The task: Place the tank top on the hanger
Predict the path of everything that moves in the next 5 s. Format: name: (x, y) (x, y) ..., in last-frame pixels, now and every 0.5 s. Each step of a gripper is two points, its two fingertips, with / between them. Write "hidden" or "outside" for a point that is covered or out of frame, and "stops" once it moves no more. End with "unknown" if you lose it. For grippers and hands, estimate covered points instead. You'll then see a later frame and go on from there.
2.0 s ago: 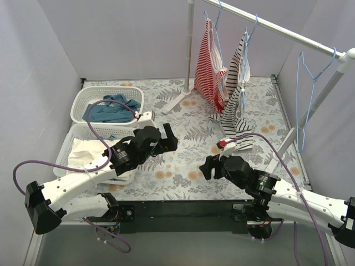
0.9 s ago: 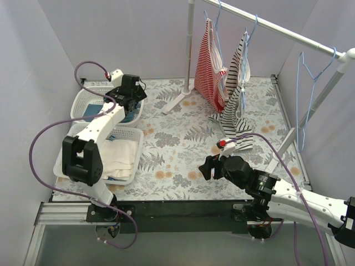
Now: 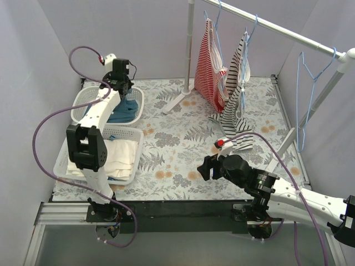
teal tank top: (115, 109) (121, 52) (144, 86) (167, 122) (185, 151) (185, 151) (189, 151) (192, 150) (193, 150) (190, 150) (184, 154)
robot's left gripper: (123, 86)/(124, 85) outside (170, 58)/(170, 58) (183, 155)/(195, 155) (172, 153)/(180, 152) (166, 155)/(174, 152) (175, 153)/(179, 153) (185, 159)/(195, 159) (194, 153)/(197, 153) (183, 142)/(184, 142) (163, 141)/(165, 140)
robot's right gripper: (198, 168)/(210, 162) (194, 154)/(208, 148) (199, 147)/(213, 141) (205, 156)/(219, 152) (194, 167)/(205, 162) (189, 171)/(197, 167) (208, 145)/(208, 145) (223, 133)/(223, 133) (225, 131)/(225, 131) (226, 133)/(226, 133) (219, 143)/(219, 143)

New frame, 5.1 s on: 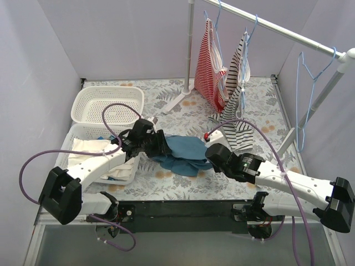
light blue wire hanger: (308, 96) (308, 96) (308, 96) (308, 96) (308, 96) (308, 96) (306, 95) (305, 94) (305, 92) (296, 87) (278, 85)
robot's left gripper: (164, 153)/(171, 152) (167, 130)/(179, 130) (224, 99)/(241, 105) (276, 113)/(295, 126) (291, 115)/(311, 129) (294, 128)/(311, 141) (289, 123)/(300, 131) (283, 125)/(288, 128) (279, 121)/(280, 122) (273, 110)/(275, 111) (257, 115)/(258, 116)
robot's right gripper: (215, 160)/(216, 159) (206, 164)/(219, 159) (206, 173)/(218, 169) (204, 176)/(216, 172) stops

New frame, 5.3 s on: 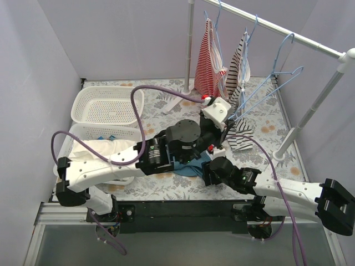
light blue wire hanger: (270, 85) (203, 81) (177, 114) (173, 149) (175, 159) (176, 159) (178, 159) (184, 151) (183, 154) (183, 157) (184, 158)
robot's left gripper: (233, 121)/(234, 122) (163, 124)/(164, 125) (146, 145)/(147, 146) (145, 161)/(146, 162) (154, 162)/(154, 163) (156, 162)/(157, 163) (157, 163)/(158, 164) (147, 149)/(162, 166) (157, 152)/(170, 167) (162, 143)/(173, 154) (172, 157)/(178, 163)
robot's right gripper: (203, 176)/(214, 172) (202, 169)/(214, 165) (210, 173)/(218, 170) (213, 175)/(216, 174) (205, 171)/(216, 167) (191, 147)/(202, 145) (192, 137)/(194, 137) (189, 125)/(189, 125) (183, 128)/(183, 128) (185, 132)/(185, 132) (185, 132)/(185, 132)

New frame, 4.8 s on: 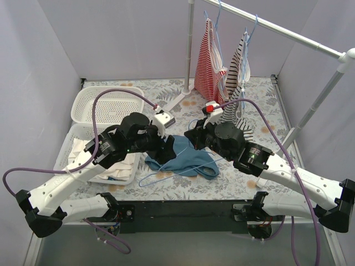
light blue wire hanger: (184, 158) (183, 157) (177, 153) (169, 156) (169, 163) (170, 165) (172, 166) (173, 166) (176, 162) (182, 157) (186, 155)
robot's left gripper: (167, 146)/(176, 156) (174, 159)/(177, 162) (169, 153)/(170, 154) (159, 158)/(159, 159) (158, 162)/(159, 163) (159, 166)/(160, 167) (161, 166)/(161, 167) (162, 168)/(163, 169) (169, 159)/(169, 160) (175, 154)/(176, 155) (180, 154)/(180, 155)
robot's right gripper: (185, 132)/(185, 132) (185, 133)/(185, 133) (182, 138)/(192, 134) (206, 166)/(214, 164) (213, 175)/(220, 174) (212, 171)/(219, 170) (211, 169)/(218, 168) (217, 168)/(217, 168) (208, 153)/(208, 153) (199, 134)/(199, 134) (199, 139)/(209, 133)

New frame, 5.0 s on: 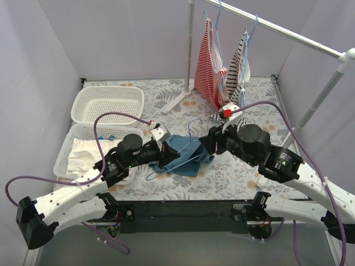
teal tank top: (183, 155) (183, 155) (184, 155) (185, 155) (185, 155) (185, 155) (187, 154) (188, 151) (188, 150) (189, 154) (190, 155)
light blue wire hanger: (186, 155) (188, 155) (194, 155) (198, 156) (199, 156) (199, 156) (200, 153) (204, 143) (205, 140) (207, 149) (207, 145)
robot's left gripper: (180, 154)/(181, 155) (183, 155)/(183, 156) (168, 132)/(181, 138) (158, 163)/(168, 162) (166, 165)/(172, 162) (164, 168)/(170, 163) (167, 158)/(168, 158) (159, 133)/(160, 133) (158, 131)/(159, 130) (163, 144)/(170, 142) (176, 164)/(187, 166)
robot's right gripper: (198, 138)/(208, 132) (183, 139)/(187, 136) (197, 137)/(197, 136) (202, 142)/(202, 142) (202, 143)/(203, 142) (202, 142)/(203, 142) (205, 141)/(206, 141) (213, 126)/(214, 125) (215, 122)/(216, 122) (214, 131)/(214, 131) (212, 127)/(213, 127)

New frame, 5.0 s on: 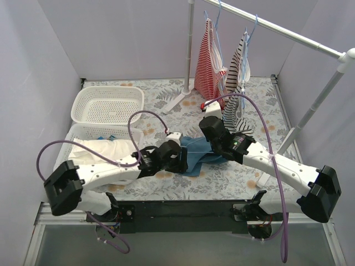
teal tank top: (190, 155) (190, 154) (191, 154) (190, 154) (190, 152) (189, 146) (187, 139) (197, 126) (200, 161) stops
light blue wire hanger: (207, 145) (208, 144) (208, 143) (206, 140) (205, 140) (201, 125) (196, 108) (217, 85) (206, 129) (208, 130) (209, 131)
robot's left gripper: (176, 164)/(187, 166) (182, 164)/(189, 166) (176, 157)/(177, 157) (168, 147)/(169, 147) (169, 136)/(170, 136) (171, 115)/(172, 115) (162, 86)/(179, 88) (122, 51)/(140, 61) (158, 88)/(169, 102) (175, 126)/(181, 139) (193, 144)/(194, 146)
robot's right gripper: (212, 127)/(213, 127) (211, 127)/(212, 127) (213, 126)/(214, 125) (214, 122)/(215, 122) (214, 122)/(215, 122) (200, 108)/(201, 108) (201, 87)/(201, 87) (237, 53)/(237, 52) (208, 101)/(209, 101) (215, 103)/(216, 102) (216, 106)/(216, 106)

